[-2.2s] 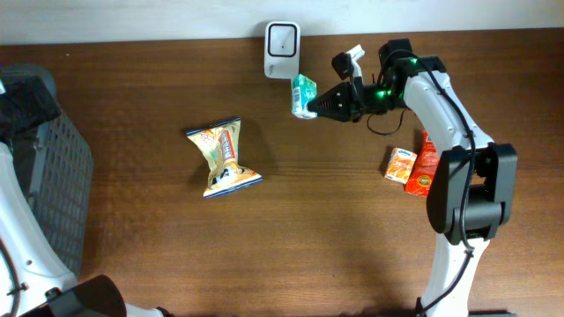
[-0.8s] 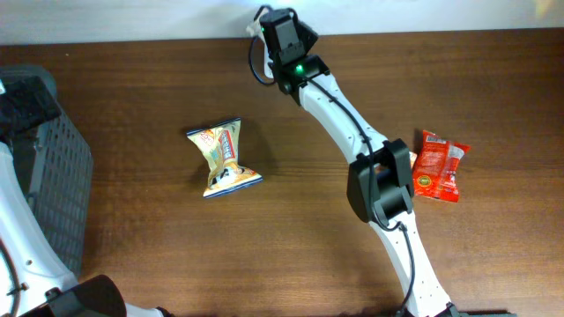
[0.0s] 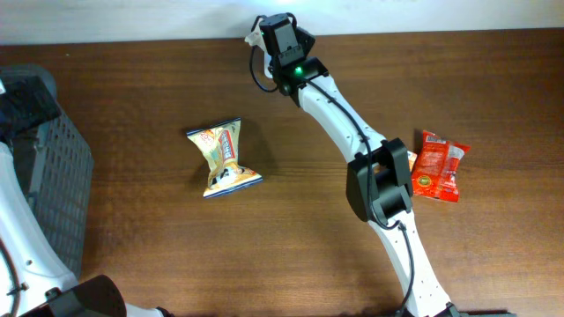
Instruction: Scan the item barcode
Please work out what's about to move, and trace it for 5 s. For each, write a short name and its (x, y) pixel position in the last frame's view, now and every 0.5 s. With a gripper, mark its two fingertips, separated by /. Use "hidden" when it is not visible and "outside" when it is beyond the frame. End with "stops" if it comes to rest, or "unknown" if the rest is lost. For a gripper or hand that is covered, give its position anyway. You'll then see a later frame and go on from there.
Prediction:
teal tissue pack: hidden (322, 64) (360, 112) (390, 151) stops
yellow snack bag: (224, 158) (224, 158) (224, 158) (224, 158) (224, 158) (224, 158) (224, 158) (217, 160) (215, 161) (207, 163) (196, 165)
robot's right gripper: (295, 38)/(295, 38) (341, 79)/(342, 78) (392, 152)/(401, 153) (390, 128)/(408, 130) (308, 119)/(330, 114) (237, 146)/(237, 146) (229, 146)/(229, 146) (230, 155)/(230, 155) (222, 148)/(224, 147) (217, 146)/(219, 145) (220, 169)/(225, 166)

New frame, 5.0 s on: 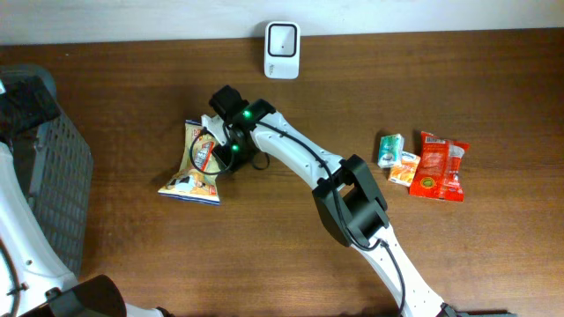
yellow snack bag: (196, 165) (196, 164) (196, 164) (196, 164) (196, 164) (240, 168) (307, 226) (307, 226) (307, 226) (305, 225) (300, 176)
robot's right gripper: (220, 169)/(225, 166) (224, 175)/(246, 166) (230, 159)/(255, 153) (195, 193)/(215, 179) (209, 188)/(209, 188) (236, 147)/(236, 147) (256, 138)/(257, 138) (293, 197)/(309, 183) (294, 215)/(308, 200) (297, 208)/(297, 208) (302, 156)/(303, 156)

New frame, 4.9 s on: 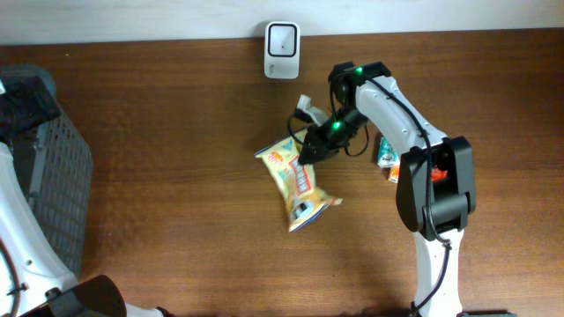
yellow snack bag: (298, 179) (301, 175) (303, 173) (315, 165) (319, 162) (320, 162) (320, 153) (319, 148) (318, 147) (290, 143) (250, 138)
robot's right gripper: (299, 164)/(299, 164) (297, 146)/(313, 136) (284, 216)/(303, 181) (309, 203)/(326, 169) (276, 188)/(303, 159) (268, 185)/(297, 160) (290, 173)/(291, 172) (262, 153)/(296, 135) (279, 145)/(313, 136) (290, 153)/(290, 153) (221, 128)/(222, 128)

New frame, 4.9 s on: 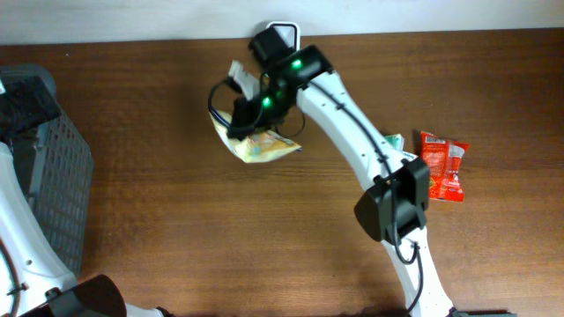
yellow snack bag: (253, 138) (240, 138) (279, 147) (261, 149) (271, 85) (283, 52) (315, 33) (319, 11) (308, 14) (312, 17) (310, 19)
robot's right gripper: (227, 134)/(227, 134) (219, 135)/(219, 135) (265, 128)/(265, 128) (252, 135)/(252, 135) (271, 53)/(271, 53) (277, 38)/(277, 38) (290, 33)/(291, 32) (273, 11)/(273, 11) (278, 20)/(278, 19) (284, 21)/(285, 21) (283, 21)/(283, 21)

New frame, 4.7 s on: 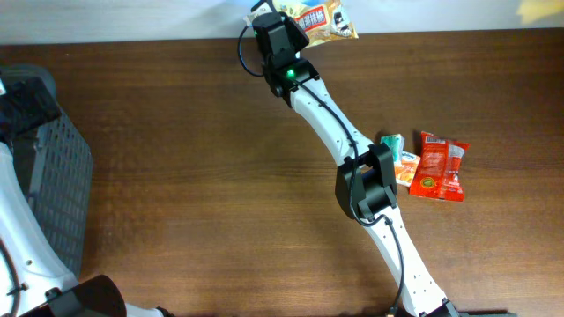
yellow snack bag: (316, 20) (305, 18) (340, 20) (406, 62) (438, 129) (438, 135) stops
red snack packet: (439, 166) (439, 166) (439, 166) (439, 166) (439, 166) (444, 174) (449, 179) stops
robot's right gripper: (286, 24)/(286, 23) (276, 24)/(276, 24) (279, 41)/(280, 41) (405, 50)/(405, 50) (418, 105)/(421, 105) (398, 117)/(423, 117) (389, 93)/(420, 91) (407, 120)/(464, 113) (410, 80)/(469, 73) (423, 78)/(485, 72) (420, 162)/(474, 158)

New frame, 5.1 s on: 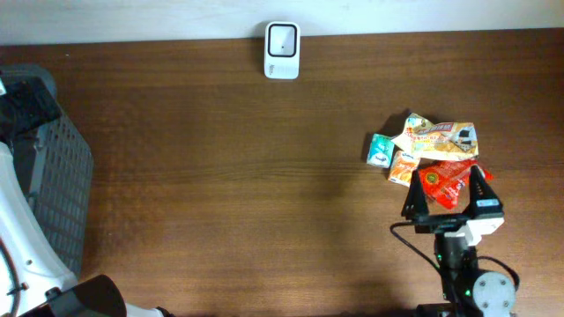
robot's left gripper: outside/(45, 101) outside/(45, 101) outside/(46, 101) outside/(46, 101) outside/(45, 101) (52, 71)/(114, 63) (62, 37)/(124, 30) (75, 119)/(136, 109) (94, 185)/(151, 174) (107, 200)/(159, 189) (118, 208)/(167, 197)
robot's right gripper: (416, 171)/(470, 166) (399, 188)/(446, 184) (397, 192)/(442, 189) stops

